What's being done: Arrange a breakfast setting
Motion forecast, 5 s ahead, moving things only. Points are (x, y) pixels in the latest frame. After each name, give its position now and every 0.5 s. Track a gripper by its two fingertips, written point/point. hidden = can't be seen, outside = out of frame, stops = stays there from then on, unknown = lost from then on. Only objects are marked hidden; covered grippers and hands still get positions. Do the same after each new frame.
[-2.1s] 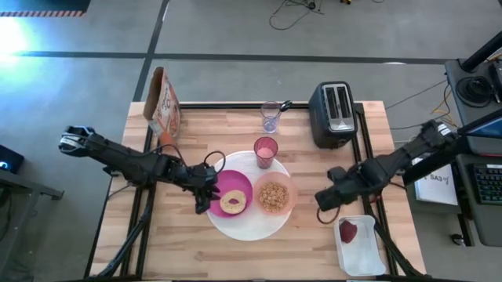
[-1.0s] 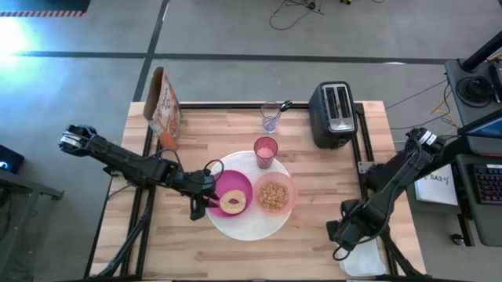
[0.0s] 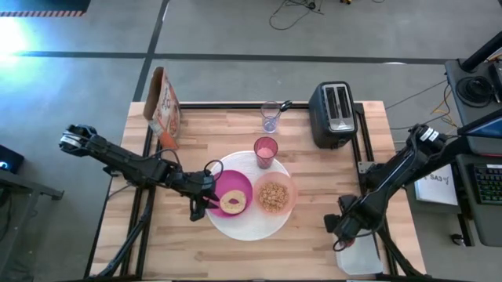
dark red apple: (346, 237) (344, 246) (344, 248) (345, 248) hidden hidden hidden hidden hidden hidden (332, 220)
white rectangular container: (358, 245) (356, 244) (355, 244) (355, 244) (355, 244) (354, 244) (354, 244) (354, 244) (355, 239) (355, 235) (355, 234)
robot's left gripper: (218, 202)/(218, 207) (219, 202)/(218, 207) (220, 202)/(219, 208) (226, 204)/(225, 210) (226, 204)/(225, 210) (226, 204)/(225, 210) (226, 204)/(226, 210) stops
robot's right gripper: (341, 229)/(354, 227) (341, 233)/(352, 232) (343, 234)/(354, 231) (345, 244)/(357, 241) (342, 249)/(354, 246) (340, 250)/(351, 246) (339, 247)/(350, 242) (341, 246)/(348, 243) (343, 247)/(348, 244) (350, 240)/(355, 238) (345, 230)/(348, 228)

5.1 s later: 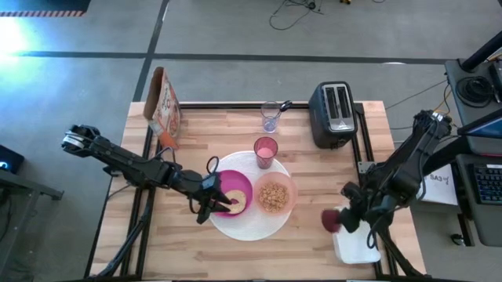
dark red apple: (332, 220) (310, 204) (286, 192) (263, 181) (256, 183) stops
robot's left gripper: (231, 205)/(230, 210) (238, 201)/(236, 208) (240, 172)/(242, 187) (244, 172)/(245, 187) (251, 175)/(252, 191) (253, 177)/(254, 191) (253, 181)/(254, 188) (254, 182)/(254, 189) (253, 179)/(254, 193) (255, 180)/(256, 195) (253, 174)/(255, 189)
robot's right gripper: (339, 223)/(342, 221) (317, 208)/(318, 203) (290, 192)/(292, 185) (266, 184)/(267, 177) (261, 188)/(261, 180) (261, 189)/(261, 181) (264, 190)/(265, 179) stops

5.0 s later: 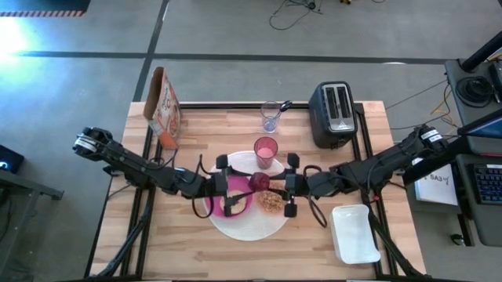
dark red apple: (259, 182) (259, 179) (260, 179) (259, 181) (258, 183) (258, 184) (259, 185) (249, 171) (239, 154) (238, 152) (231, 154)
robot's left gripper: (253, 174)/(255, 189) (250, 169)/(254, 184) (252, 170)/(254, 185) (251, 169)/(255, 184) (253, 169)/(256, 187) (266, 175)/(268, 192) (265, 176)/(267, 192) (253, 164)/(258, 177) (238, 145)/(245, 156) (238, 145)/(245, 154) (232, 146)/(239, 155)
robot's right gripper: (265, 187)/(266, 180) (266, 186)/(266, 180) (266, 187)/(266, 180) (266, 186)/(266, 180) (266, 189)/(266, 183) (266, 190)/(266, 184) (268, 190)/(268, 182) (278, 188)/(279, 176) (279, 186)/(281, 175) (283, 185)/(285, 174) (284, 185)/(285, 174)

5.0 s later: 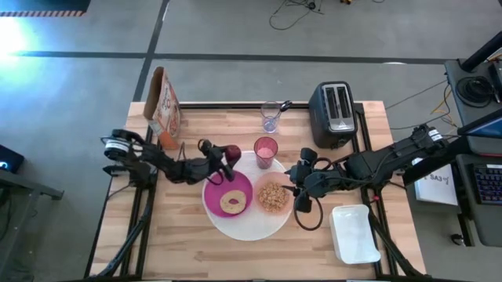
robot's left gripper: (232, 146)/(239, 155) (238, 149)/(245, 158) (237, 151)/(244, 159) (237, 151)/(244, 160) (236, 150)/(243, 159) (234, 148)/(243, 157) (233, 147)/(242, 156) (231, 145)/(240, 155) (228, 145)/(236, 157) (229, 162)/(233, 178) (223, 155)/(228, 169)
robot's right gripper: (284, 185)/(285, 174) (283, 186)/(285, 174) (283, 186)/(285, 174) (283, 186)/(285, 174) (283, 186)/(285, 174) (283, 186)/(285, 174) (283, 186)/(285, 174) (283, 186)/(285, 174) (283, 186)/(285, 174) (283, 186)/(285, 174) (274, 187)/(274, 175)

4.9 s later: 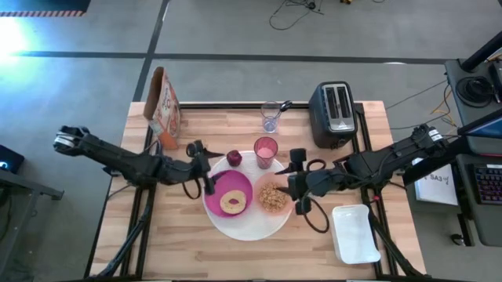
robot's left gripper: (224, 156)/(229, 171) (224, 154)/(229, 166) (220, 148)/(225, 158) stops
robot's right gripper: (277, 186)/(276, 175) (266, 181)/(267, 169) (268, 168)/(272, 156) (266, 159)/(271, 148) (292, 119)/(300, 115) (292, 110)/(300, 108) (284, 109)/(291, 106) (284, 106)/(289, 104) (284, 105)/(286, 104) (283, 104)/(286, 103) (279, 102)/(285, 99)

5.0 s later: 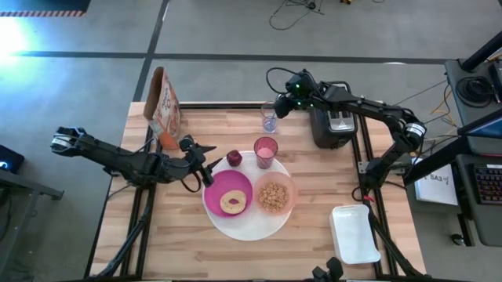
metal spoon: (278, 111) (274, 108) (272, 107) (272, 107) (272, 107) (274, 107) (277, 107) (281, 108) (285, 105) (290, 98) (273, 121)
clear plastic cup: (271, 117) (271, 117) (271, 117) (271, 117) (271, 116) (274, 116) (279, 117) (284, 120) stops
robot's left gripper: (216, 147)/(222, 157) (216, 148)/(222, 158) (217, 148)/(222, 158) (217, 149)/(222, 159) (217, 149)/(222, 159) (217, 149)/(222, 159) (217, 149)/(222, 159) (217, 149)/(223, 159) (218, 150)/(223, 159) (221, 148)/(226, 159) (237, 153)/(240, 165)
robot's right gripper: (279, 102)/(285, 99) (275, 104)/(279, 101) (274, 102)/(278, 99) (278, 94)/(283, 91) (271, 93)/(276, 90) (271, 94)/(274, 92) (271, 95)/(271, 95) (271, 97)/(271, 97) (279, 94)/(279, 94) (285, 88)/(285, 88) (269, 112)/(269, 112)

